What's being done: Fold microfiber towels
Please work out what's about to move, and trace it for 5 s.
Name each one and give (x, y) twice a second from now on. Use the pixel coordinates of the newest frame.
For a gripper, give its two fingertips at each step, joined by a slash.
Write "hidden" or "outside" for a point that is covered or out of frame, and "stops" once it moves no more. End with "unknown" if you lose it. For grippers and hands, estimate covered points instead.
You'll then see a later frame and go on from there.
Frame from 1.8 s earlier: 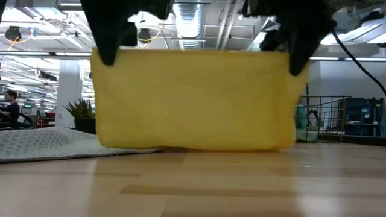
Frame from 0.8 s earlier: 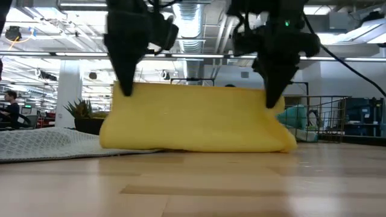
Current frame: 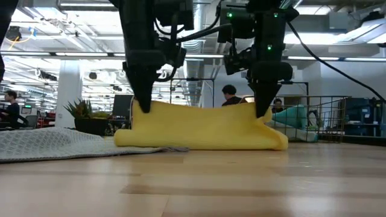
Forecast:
yellow towel: (200, 128) (203, 137) (202, 141) (202, 141) (202, 141) (201, 141) (197, 138) (196, 127) (211, 124) (228, 123) (244, 129)
robot's left gripper: (144, 112)/(144, 112) (151, 113)/(152, 113) (138, 104)/(133, 103) (142, 114)/(138, 118) (136, 131)/(132, 136) (132, 142)/(128, 147) (128, 132)/(128, 132) (171, 92)/(171, 92) (193, 84)/(193, 84) (213, 87)/(213, 87) (252, 95)/(252, 95)
robot's right gripper: (260, 117)/(259, 117) (262, 118)/(260, 117) (264, 84)/(262, 86) (262, 56)/(259, 61) (262, 57)/(259, 62) (262, 57)/(259, 62) (262, 57)/(259, 62) (271, 56)/(268, 61) (277, 41)/(276, 46) (282, 35)/(282, 41) (285, 37)/(285, 43)

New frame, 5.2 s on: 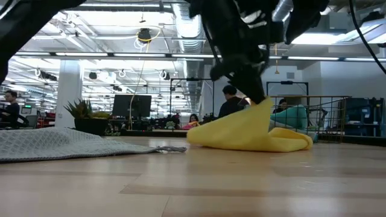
yellow towel: (249, 133) (250, 134) (250, 134) (250, 134) (250, 134) (250, 134) (250, 135) (250, 136) (252, 127) (262, 131) (267, 135)
robot's left gripper: (262, 105)/(262, 105) (268, 112)/(268, 112) (267, 107)/(266, 111) (238, 77)/(239, 78) (206, 49)/(207, 46) (199, 35)/(200, 31) (197, 35)/(198, 31) (196, 36)/(197, 32) stops
robot's right gripper: (287, 38)/(286, 43) (287, 38)/(287, 44) (288, 38)/(288, 44) (293, 45)/(293, 54) (277, 66)/(283, 77) (272, 97)/(281, 106) (259, 114)/(269, 121) (259, 125)/(260, 125) (255, 97)/(256, 97) (279, 108)/(279, 109) (288, 125)/(290, 126)

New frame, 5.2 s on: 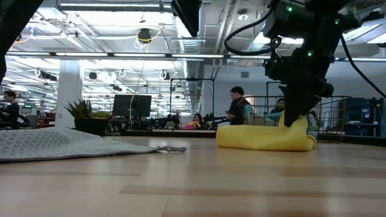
yellow towel: (267, 136) (268, 136) (268, 136) (268, 136) (267, 136) (264, 137) (263, 134) (261, 130) (263, 108) (268, 75) (268, 65)
robot's left gripper: (194, 36)/(195, 32) (190, 36)/(190, 32) (196, 59)/(194, 57) (197, 89)/(194, 88) (193, 83)/(191, 82) (188, 62)/(188, 59) (184, 50)/(184, 47) (181, 47)/(180, 44) (176, 47)/(175, 44) stops
robot's right gripper: (286, 125)/(290, 125) (284, 103)/(288, 107) (316, 87)/(300, 90) (296, 119)/(284, 117) (267, 133)/(264, 131) (267, 153)/(265, 150) (266, 151)/(266, 151) (261, 134)/(261, 134) (253, 104)/(253, 104) (264, 53)/(264, 53) (269, 57)/(269, 57)

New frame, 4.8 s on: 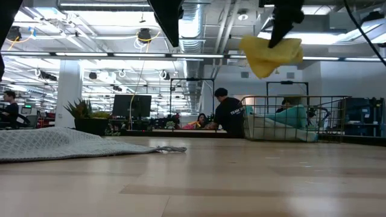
yellow towel: (270, 55) (266, 79) (262, 98) (263, 101) (264, 105) (265, 107) stops
robot's left gripper: (176, 47)/(175, 44) (176, 47)/(176, 44) (177, 49)/(177, 47) (177, 50)/(178, 48) (177, 50)/(178, 48) (177, 50)/(178, 48) (177, 50)/(178, 48) (177, 50)/(178, 47) (178, 50)/(178, 48) (177, 50)/(178, 48) (146, 40)/(149, 38)
robot's right gripper: (270, 47)/(270, 47) (265, 76)/(265, 76) (260, 95)/(260, 94) (271, 103)/(271, 103) (270, 104)/(269, 104) (270, 104)/(266, 102) (263, 90)/(260, 89) (257, 90)/(256, 91) (263, 105)/(264, 104) (260, 111)/(261, 109) (266, 58)/(263, 59)

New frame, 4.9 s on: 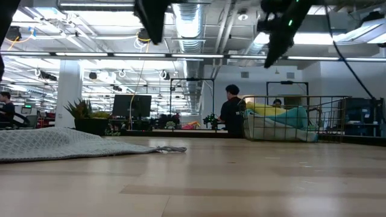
gray waffle towel: (65, 145) (65, 145) (65, 145) (65, 145) (67, 145) (71, 146) (96, 132) (133, 121) (162, 120) (182, 110) (217, 90)
robot's left gripper: (158, 46)/(160, 44) (107, 2)/outside outside outside outside outside outside (107, 31)/(105, 26) (171, 64)/(174, 62) (178, 61)/(181, 61) (180, 68)/(181, 67)
robot's right gripper: (265, 69)/(264, 68) (255, 33)/(242, 40) (209, 94)/(190, 91) (172, 138)/(155, 130) (160, 157)/(148, 147) (164, 161)/(163, 160) (203, 102)/(203, 102) (215, 55)/(215, 55) (216, 38)/(216, 38) (218, 38)/(218, 38) outside

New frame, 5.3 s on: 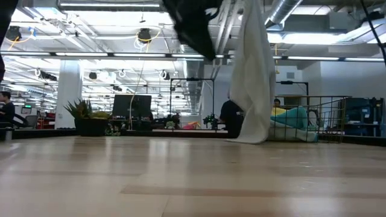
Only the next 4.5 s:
gray waffle towel: (253, 74) (256, 74) (258, 75) (259, 75) (255, 74) (230, 77) (202, 84) (188, 86) (182, 80) (168, 78)
robot's left gripper: (210, 61)/(213, 60) (246, 41)/(248, 39) (253, 35)/(253, 31) (250, 72)/(251, 70) (247, 83)/(247, 83) (196, 70)/(196, 70) (157, 39)/(157, 39) (151, 34)/(151, 34) (135, 30)/(135, 30) outside
robot's right gripper: outside outside outside outside outside outside (229, 27)/(229, 27) (229, 23)/(229, 23) (237, 21)/(237, 21) (255, 25)/(255, 26)

